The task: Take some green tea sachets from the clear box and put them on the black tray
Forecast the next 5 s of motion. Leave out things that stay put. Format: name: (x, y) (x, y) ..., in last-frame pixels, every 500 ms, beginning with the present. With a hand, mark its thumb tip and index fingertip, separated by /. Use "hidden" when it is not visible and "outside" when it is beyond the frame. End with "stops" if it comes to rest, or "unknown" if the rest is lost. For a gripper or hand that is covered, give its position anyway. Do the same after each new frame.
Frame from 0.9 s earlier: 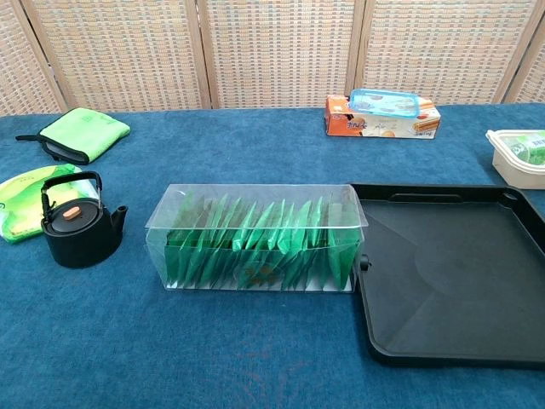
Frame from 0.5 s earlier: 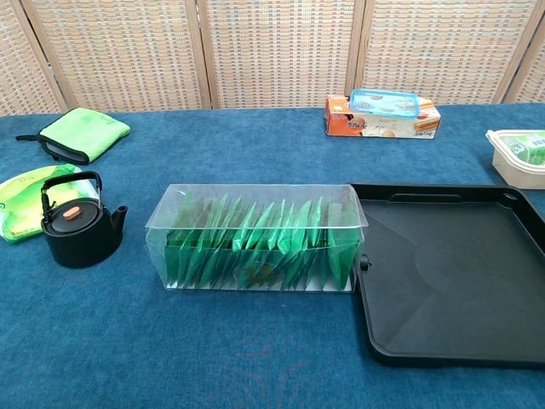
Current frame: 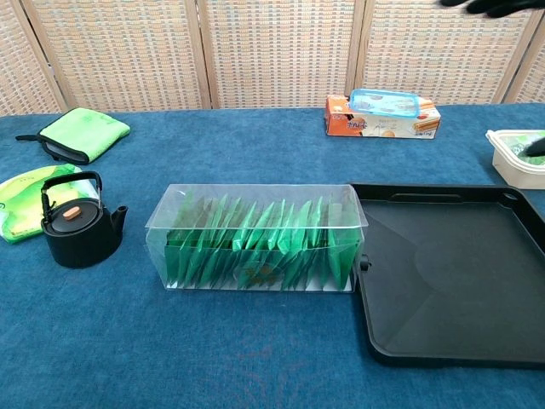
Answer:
clear plastic box lid: (258, 206) (258, 206) (258, 206) (258, 206) (257, 203) (253, 181) (254, 157) (259, 160) stops
five-fingered robot hand: (525, 153)/(439, 3) (359, 193)/(284, 87) (322, 218)/(254, 124) (301, 235)/(238, 152) (297, 232)/(241, 162) (284, 192)/(245, 142) (286, 139)/(262, 107) (291, 133)/(262, 100) (285, 166)/(240, 130) (304, 215)/(258, 189) (313, 228)/(281, 210)

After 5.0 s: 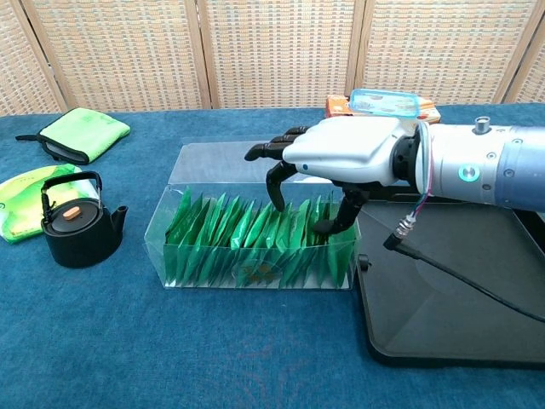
green tea sachet: (285, 242) (287, 244) (288, 244) (289, 244) (294, 237) (304, 214) (359, 167) (439, 172) (448, 225) (454, 256) (454, 256)
green tea sachet: (293, 241) (295, 243) (295, 243) (295, 243) (299, 233) (309, 209) (366, 160) (453, 168) (470, 232) (480, 271) (480, 271)
green tea sachet: (299, 240) (301, 242) (301, 242) (301, 242) (303, 229) (313, 203) (372, 148) (469, 158) (499, 247) (517, 300) (517, 300)
five-fingered robot hand: (313, 228)/(281, 210) (314, 231)/(282, 214) (313, 227)/(285, 213) (313, 228)/(290, 216) (301, 210)/(293, 212) (309, 182)/(300, 185) (367, 117)/(355, 122) (472, 106)/(456, 107) (518, 122)/(473, 74) (543, 132)/(484, 54) outside

